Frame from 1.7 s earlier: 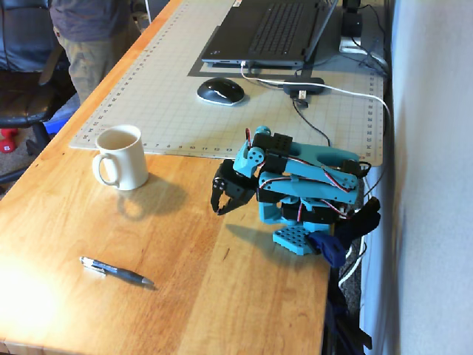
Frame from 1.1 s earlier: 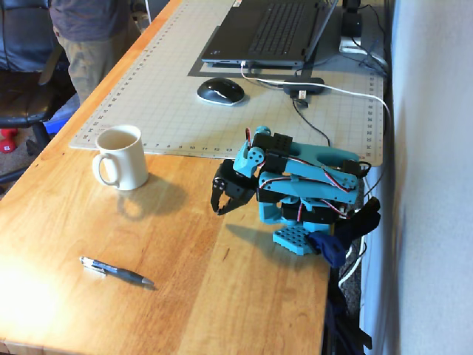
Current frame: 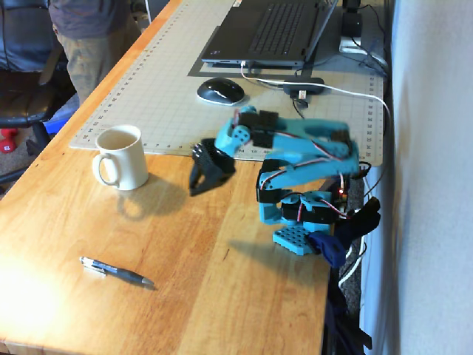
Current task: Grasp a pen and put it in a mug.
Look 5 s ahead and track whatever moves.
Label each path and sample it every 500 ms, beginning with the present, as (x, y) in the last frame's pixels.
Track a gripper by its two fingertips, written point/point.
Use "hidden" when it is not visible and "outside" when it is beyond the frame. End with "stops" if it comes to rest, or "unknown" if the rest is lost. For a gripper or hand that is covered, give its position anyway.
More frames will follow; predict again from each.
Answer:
dark blue and silver pen: (117, 272) (117, 272) (117, 272) (117, 272) (117, 272) (117, 272) (117, 271) (118, 269) (118, 269) (122, 256) (119, 226)
black robot gripper: (191, 195)/(190, 190) (147, 210)/(152, 202) (103, 224)/(114, 215) (86, 245)/(98, 233) (86, 269)/(98, 256) (95, 266)/(106, 253) (105, 269)/(116, 255) (108, 269)/(119, 255) (110, 271)/(115, 263) (113, 259)/(117, 253) (109, 227)/(113, 222)

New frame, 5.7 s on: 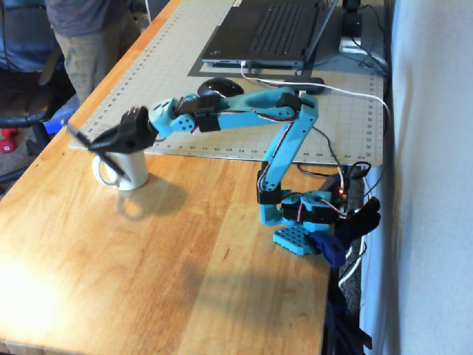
dark blue and silver pen: (98, 152) (103, 110) (104, 91) (105, 109) (111, 134) (115, 148) stops
black robot gripper: (89, 149)/(92, 143) (96, 108)/(100, 102) (99, 89)/(104, 83) (99, 99)/(105, 92) (104, 103)/(112, 93) (124, 118)/(127, 105) (165, 150)/(159, 138) (199, 180)/(193, 173) (215, 200)/(211, 196) (218, 206)/(215, 202) (218, 206)/(215, 202)

